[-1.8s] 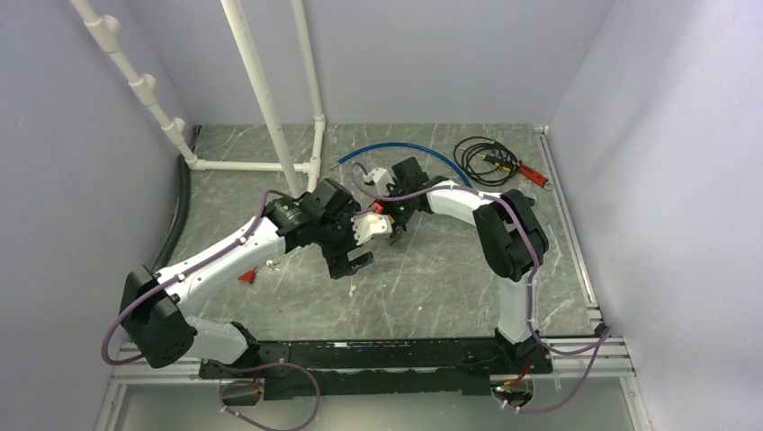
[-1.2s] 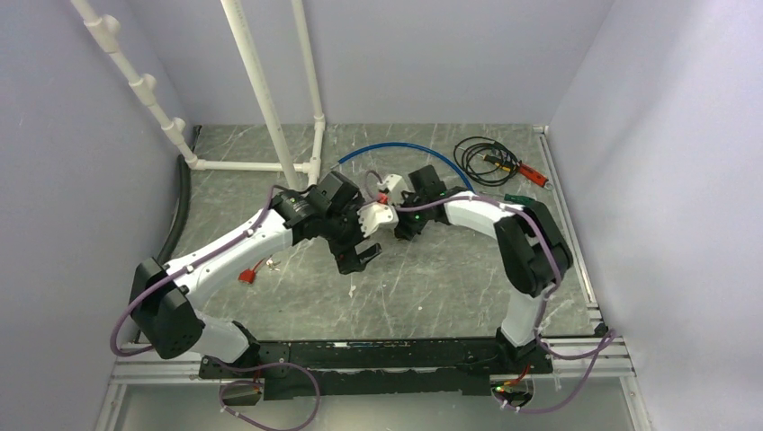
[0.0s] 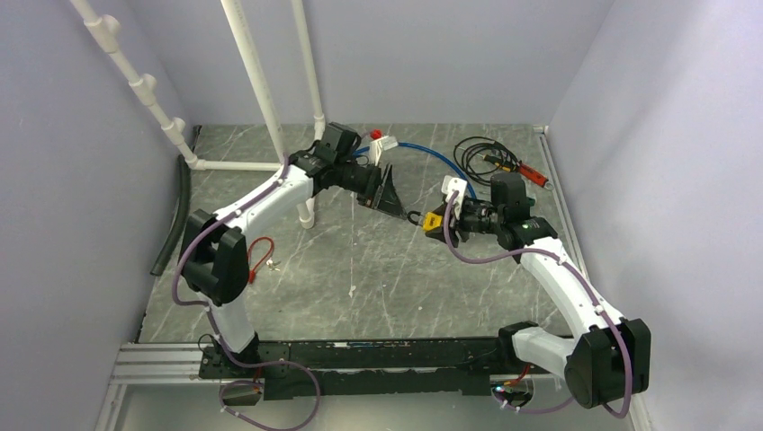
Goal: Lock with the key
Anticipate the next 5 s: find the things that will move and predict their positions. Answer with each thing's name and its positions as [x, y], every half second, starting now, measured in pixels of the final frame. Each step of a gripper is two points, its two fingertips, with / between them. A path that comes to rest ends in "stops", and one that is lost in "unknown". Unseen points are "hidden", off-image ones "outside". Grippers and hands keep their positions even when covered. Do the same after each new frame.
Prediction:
yellow padlock: [427, 220] [423, 230] [411, 248] [408, 254] [408, 258] [409, 261] [408, 259] [407, 251] [404, 245] [404, 242] [407, 239]
black-headed keys: hidden hidden hidden [425, 269] [425, 273] [425, 277] [426, 274] [425, 262] [423, 255] [423, 253] [425, 248]
robot's left gripper: [397, 214]/[407, 217] [397, 221]/[404, 227] [389, 212]/[389, 238] [395, 244]/[389, 263] [400, 245]/[394, 264] [403, 259]/[403, 259] [395, 257]/[395, 257] [395, 254]/[395, 254] [388, 247]/[388, 247] [391, 242]/[391, 242] [394, 241]/[394, 241]
robot's right gripper: [427, 232]/[432, 215] [423, 241]/[426, 224] [412, 258]/[413, 248] [414, 260]/[410, 253] [417, 266]/[413, 260] [416, 265]/[412, 260] [449, 230]/[447, 220] [476, 207]/[474, 213] [458, 228]/[473, 205] [444, 236]/[451, 206] [426, 251]/[428, 220]

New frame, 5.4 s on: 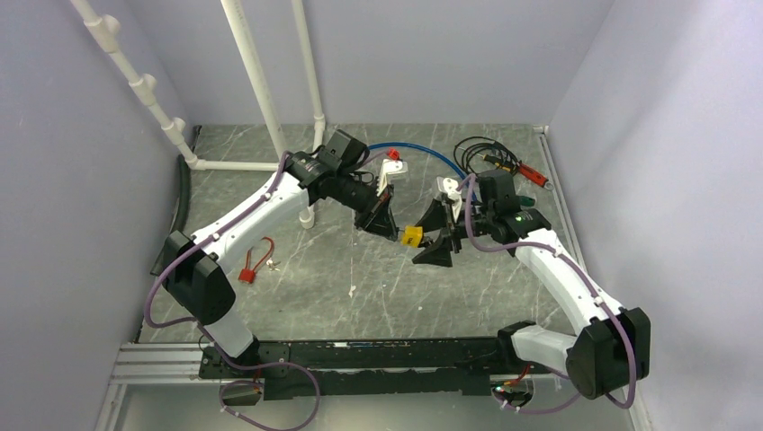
yellow padlock: [409, 236] [410, 237] [409, 229] [410, 228] [411, 231] [409, 233] [408, 230] [405, 213] [411, 196] stops
black-headed keys: [427, 243] hidden hidden hidden hidden hidden hidden [426, 214] hidden hidden hidden
robot's left gripper: [397, 237]/[397, 237] [398, 237]/[398, 237] [389, 215]/[391, 227] [389, 217]/[390, 226] [395, 226]/[395, 230] [396, 230]/[396, 233] [395, 228]/[395, 228] [393, 212]/[393, 212] [400, 191]/[400, 191] stops
robot's right gripper: [413, 259]/[410, 233] [407, 251]/[406, 240] [409, 240]/[409, 230] [409, 243]/[408, 233] [408, 246]/[407, 237] [407, 247]/[406, 238] [407, 245]/[405, 227] [405, 229]/[405, 208] [403, 209]/[401, 194] [402, 205]/[401, 196] [398, 207]/[397, 200]

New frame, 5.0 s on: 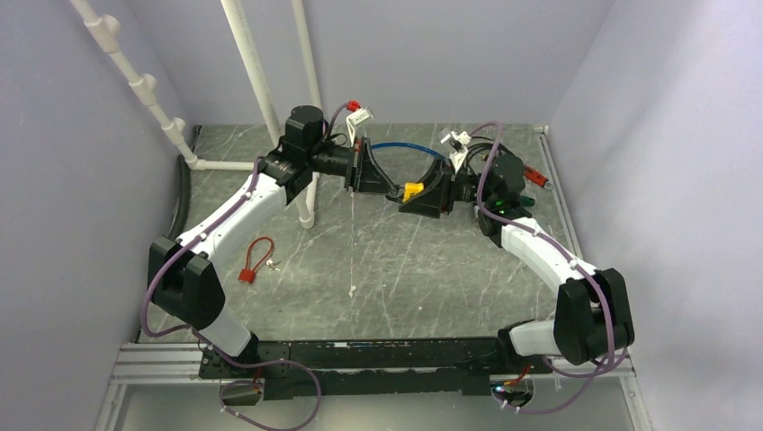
yellow padlock: [409, 192] [409, 192] [406, 195] [406, 198] [409, 195] [410, 194] [410, 194] [409, 192] [406, 193] [405, 202] [405, 210]
robot's left gripper: [398, 192]/[398, 192] [398, 191]/[398, 191] [400, 192]/[400, 192] [400, 194]/[400, 194] [400, 188]/[400, 188] [398, 187]/[398, 187] [399, 188]/[399, 188] [401, 188]/[401, 188] [401, 188]/[401, 188] [401, 195]/[401, 195] [398, 211]/[399, 225]
robot's right gripper: [398, 207]/[397, 200] [398, 206]/[396, 201] [396, 212]/[393, 207] [397, 216]/[395, 210] [401, 210]/[400, 205] [403, 208]/[402, 202] [401, 210]/[400, 204] [399, 209]/[397, 203] [395, 213]/[393, 208] [396, 221]/[395, 216] [398, 228]/[397, 220]

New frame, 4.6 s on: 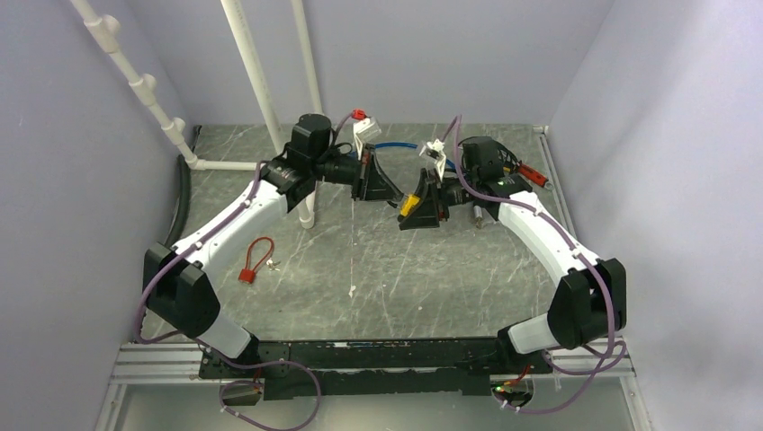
yellow padlock: [405, 205] [405, 213] [402, 224] [402, 222] [398, 213] [398, 205] [398, 205] [397, 207] stops
robot's left gripper: [402, 198]/[402, 198] [393, 209]/[393, 226] [388, 209]/[389, 223] [389, 223]/[389, 223] [383, 210]/[383, 210] [385, 205]/[385, 205] [385, 204]/[385, 204] [387, 206]/[387, 206] [387, 210]/[387, 210] [390, 206]/[390, 206] [394, 207]/[394, 207]
robot's right gripper: [398, 225]/[397, 219] [399, 232]/[398, 223] [396, 244]/[394, 236] [395, 245]/[393, 234] [405, 226]/[404, 205] [396, 221]/[394, 205] [395, 217]/[394, 209] [394, 219]/[392, 214] [393, 224]/[391, 218] [386, 234]/[384, 229] [394, 232]/[392, 226]

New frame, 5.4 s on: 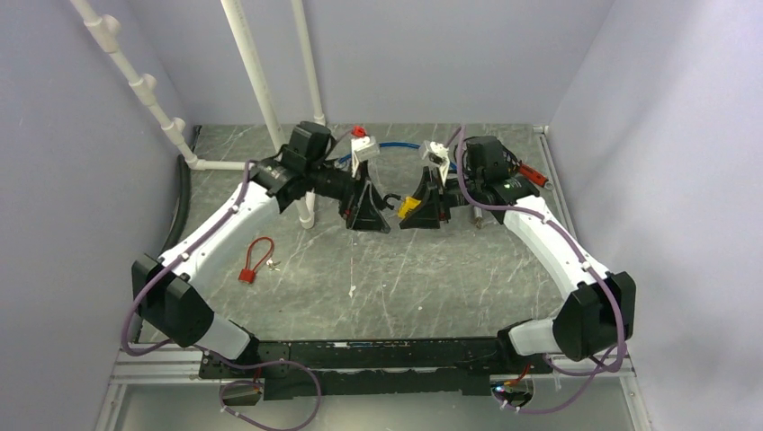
yellow padlock: [404, 205] [412, 228] [413, 233] [411, 226] [409, 238] [411, 240] [411, 239] [409, 243] [406, 247] stops
robot's left gripper: [384, 206]/[389, 228] [344, 183]/[356, 217] [337, 186]/[351, 217] [340, 197]/[349, 229] [366, 214]/[367, 242] [377, 226]/[376, 251] [381, 218]/[379, 244] [394, 233]/[391, 254] [391, 240]/[391, 247] [390, 245]/[390, 247] [390, 246]/[390, 248]
robot's right gripper: [400, 224]/[398, 216] [409, 246]/[408, 237] [411, 251]/[411, 242] [410, 243]/[410, 234] [409, 255]/[408, 245] [412, 256]/[413, 245] [408, 252]/[408, 241] [410, 255]/[409, 244] [403, 259]/[402, 248] stops

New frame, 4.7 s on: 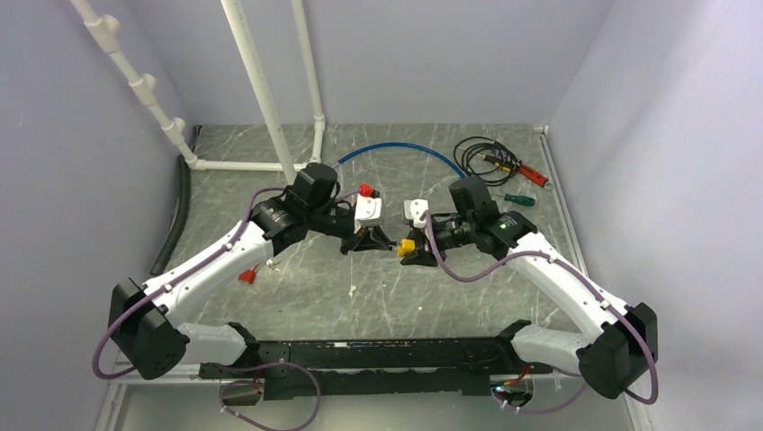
yellow padlock: [403, 246] [398, 248] [398, 225] [400, 204] [407, 194] [407, 201] [406, 207] [403, 211] [401, 210] stops
robot's left gripper: [390, 245]/[389, 247] [391, 244]/[391, 246] [383, 217]/[383, 218] [394, 187]/[394, 188] [399, 172]/[400, 173] [391, 184]/[391, 200] [388, 194]/[387, 207] [391, 206]/[391, 206] [392, 206]/[392, 206] [392, 207]/[392, 207] [394, 214]/[394, 214]
robot's right gripper: [401, 260]/[400, 249] [397, 263]/[397, 252] [409, 239]/[415, 211] [405, 224]/[414, 192] [395, 204]/[399, 190] [398, 210]/[400, 201] [399, 226]/[400, 217] [396, 228]/[397, 218] stops

